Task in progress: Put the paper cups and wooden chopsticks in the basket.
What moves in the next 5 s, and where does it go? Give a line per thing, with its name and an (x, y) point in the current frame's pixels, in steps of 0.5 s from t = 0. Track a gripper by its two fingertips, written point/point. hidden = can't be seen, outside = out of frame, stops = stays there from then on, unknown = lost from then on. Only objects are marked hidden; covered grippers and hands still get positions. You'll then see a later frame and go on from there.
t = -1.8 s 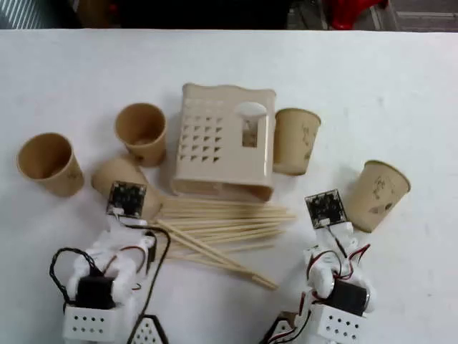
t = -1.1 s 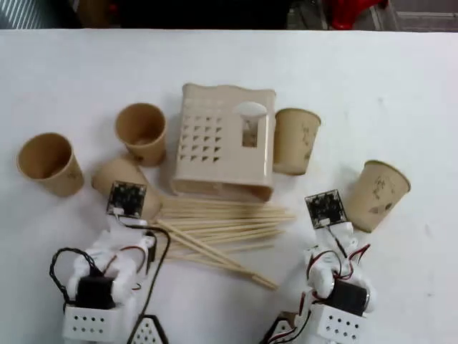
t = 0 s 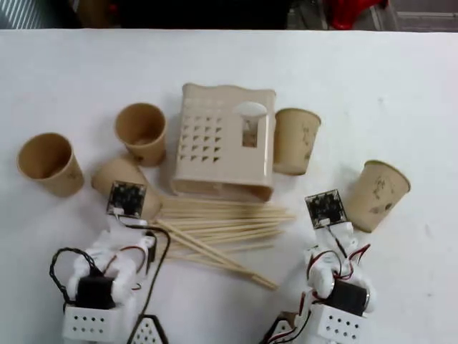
beige plastic basket: (224, 142) (224, 142) (224, 142) (224, 142) (224, 142) (224, 142) (226, 142) (229, 149) (234, 145) (240, 151) (244, 189)
brown paper cup: (295, 141) (295, 141) (295, 141) (295, 141) (295, 141) (295, 141) (302, 143) (305, 144) hidden hidden (299, 141)
right gripper: (316, 248)/(323, 247) (314, 236)/(322, 234) (313, 224)/(321, 221) (281, 163)/(293, 159) (259, 126)/(278, 121) (252, 128)/(285, 122) (254, 135)/(284, 131) (262, 138)/(281, 134) (275, 122)/(293, 118) (286, 116)/(306, 114) (291, 143)/(314, 145)

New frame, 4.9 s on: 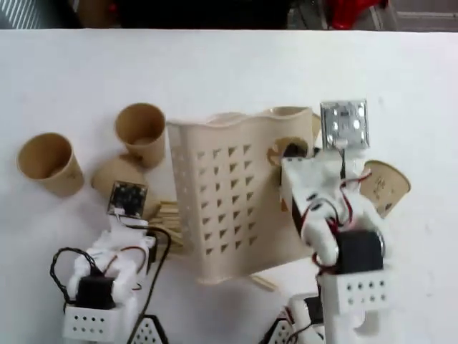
beige plastic basket: (245, 192) (241, 179) (237, 164) (230, 144) (227, 134) (225, 132) (222, 135) (218, 143) (220, 145) (232, 147) (239, 145)
brown paper cup: (299, 141) (299, 141) (299, 141) hidden hidden hidden hidden (300, 133) (300, 133) (303, 133) (305, 133)
left gripper: (137, 224)/(145, 226) (128, 188)/(156, 195) (124, 158)/(170, 171) (143, 152)/(195, 172) (152, 147)/(204, 170) (153, 143)/(203, 167) (156, 145)/(203, 169) (160, 151)/(206, 175) (160, 151)/(205, 172) (160, 149)/(206, 170) (154, 145)/(202, 163)
right gripper: (292, 145)/(315, 147) (288, 135)/(310, 136) (282, 125)/(304, 125) (273, 116)/(294, 114) (267, 120)/(289, 115) (264, 130)/(288, 125) (260, 138)/(283, 131) (254, 142)/(276, 135) (255, 144)/(277, 137) (262, 156)/(289, 145) (262, 165)/(301, 143)

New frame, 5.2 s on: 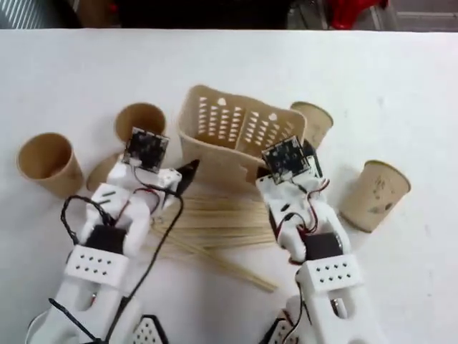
beige plastic basket: (240, 145) (233, 147) (233, 147) (230, 147) (235, 151) (237, 156) (229, 148) (227, 146) (225, 147) (214, 131) (211, 129)
brown paper cup: (306, 133) (301, 130) (301, 130) (301, 130) (301, 130) (301, 130) (301, 130) (301, 130) (301, 129) stops
left gripper: (152, 143)/(199, 159) (98, 136)/(154, 140) (130, 110)/(182, 120) (160, 99)/(180, 102) (168, 101)/(183, 103) (174, 105)/(187, 106) (166, 101)/(177, 102) (163, 99)/(173, 100) (160, 100)/(170, 101) (145, 100)/(155, 99) (136, 99)/(145, 98)
right gripper: (261, 168)/(306, 140) (262, 162)/(301, 143) (262, 162)/(301, 143) (260, 161)/(299, 141) (263, 160)/(303, 139) (265, 176)/(299, 158) (260, 163)/(297, 139) (258, 160)/(299, 135) (248, 166)/(290, 141) (239, 146)/(286, 121) (236, 157)/(278, 136)

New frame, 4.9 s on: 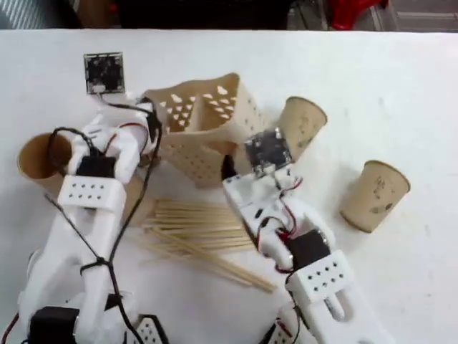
beige plastic basket: (210, 130) (211, 128) (222, 134) (246, 151) (249, 150) (234, 136) (222, 124) stops
left gripper: (137, 100)/(147, 98) (131, 99)/(140, 97) (133, 96)/(144, 96) (143, 94)/(160, 96) (149, 100)/(168, 104) (150, 112)/(168, 115) (150, 122)/(167, 124) (145, 120)/(160, 123) stops
right gripper: (228, 155)/(270, 135) (269, 163)/(310, 143) (304, 175)/(334, 162) (312, 181)/(334, 173) (301, 169)/(322, 162) (287, 151)/(309, 143) (283, 139)/(304, 131) (322, 153)/(343, 150) (377, 163)/(396, 172) (374, 168)/(392, 179) (378, 183)/(388, 189)

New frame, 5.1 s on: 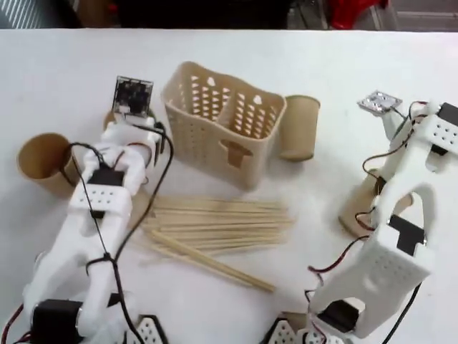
brown paper cup: (375, 204) (361, 169) (348, 134) (324, 107) (293, 85) (266, 72) (248, 77) (246, 81) (267, 83) (265, 94) (255, 107)
right gripper: (379, 186)/(387, 191) (354, 158)/(363, 159) (330, 130)/(339, 127) (290, 106)/(301, 100) (258, 90)/(268, 85) (232, 85)/(242, 78) (216, 89)/(225, 82) (213, 90)/(224, 83) (235, 87)/(254, 76) (245, 94)/(271, 79) (251, 104)/(284, 85)

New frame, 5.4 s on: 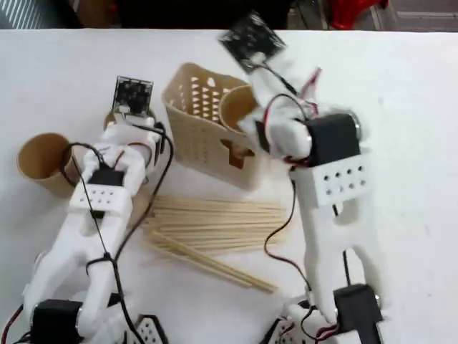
beige plastic basket: (223, 125) (233, 121) (218, 130) stops
brown paper cup: (248, 118) (259, 110) (242, 127) stops
right gripper: (255, 112)/(294, 90) (288, 113)/(337, 102) (296, 188)/(328, 179) (296, 208)/(332, 196) (297, 212)/(334, 197) (298, 234)/(314, 228) (298, 239)/(309, 236) (298, 239)/(309, 236) (293, 240)/(303, 236) (299, 237)/(319, 225) (303, 234)/(331, 217)

